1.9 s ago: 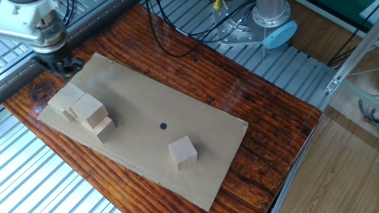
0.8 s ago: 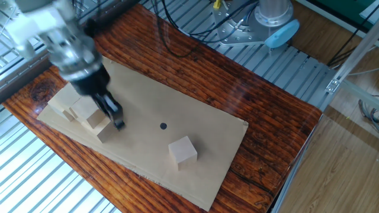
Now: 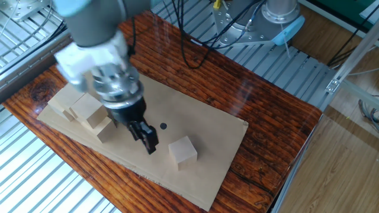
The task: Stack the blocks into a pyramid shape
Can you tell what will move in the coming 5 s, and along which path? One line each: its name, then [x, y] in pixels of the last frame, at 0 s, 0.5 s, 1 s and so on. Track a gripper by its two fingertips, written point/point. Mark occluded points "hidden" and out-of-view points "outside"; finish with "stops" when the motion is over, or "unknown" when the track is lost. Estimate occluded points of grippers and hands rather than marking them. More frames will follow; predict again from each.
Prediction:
light wooden cube: [183, 153] [183, 153] [183, 153] [183, 153] [183, 153] [183, 153] [183, 153] [183, 153] [179, 151] [171, 146] [143, 130]
gripper: [151, 150]/[138, 138] [138, 138]/[122, 127] [142, 140]/[123, 130] [155, 148]/[136, 135] [174, 152]/[155, 137] [180, 154]/[164, 138] [184, 160]/[168, 140] [185, 165]/[171, 146] [179, 162]/[172, 153] [168, 150]/[168, 150] [149, 136]/[149, 136]

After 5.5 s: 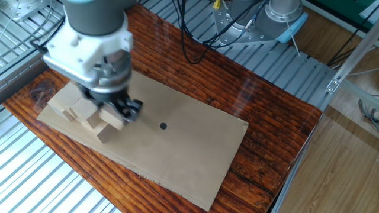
light wooden cube: [115, 114] [99, 106] [100, 105] [109, 106] [116, 107] [116, 104] [115, 100] [102, 91] [81, 79] [74, 82] [74, 87]
gripper: [114, 115]/[114, 115] [93, 103]/[93, 102] [95, 103]/[94, 103] [107, 106]/[106, 106] [119, 110]/[118, 110] [115, 118]/[115, 118] [113, 104]/[113, 104] [98, 86]/[98, 86] [80, 79]/[80, 79] [71, 81]/[70, 81] [71, 88]/[71, 88]

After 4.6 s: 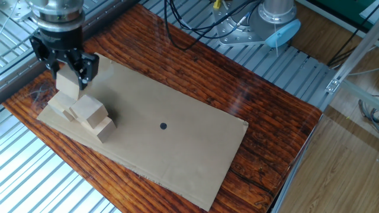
light wooden cube: [72, 82] [74, 88] [74, 92] [72, 95] [73, 94] [73, 93] [74, 93] [74, 94] [74, 94] [73, 93] [75, 96]
gripper: [71, 83]/[70, 82] [72, 89]/[71, 89] [70, 92]/[69, 92] [67, 95]/[67, 95] [68, 95]/[67, 95] [71, 95]/[67, 93] [73, 96]/[66, 92] [75, 98]/[64, 93] [78, 98]/[60, 90] [78, 97]/[59, 89] [81, 99]/[61, 90]

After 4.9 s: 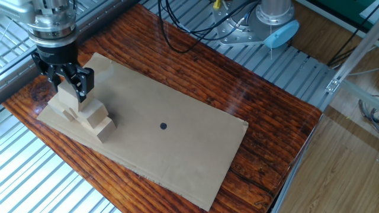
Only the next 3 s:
gripper: [80, 98]/[61, 90] [82, 100]/[60, 90] [83, 101]/[59, 90] [80, 99]/[56, 89] [73, 92]/[61, 87] [73, 89]/[72, 89] [93, 90]/[93, 90]

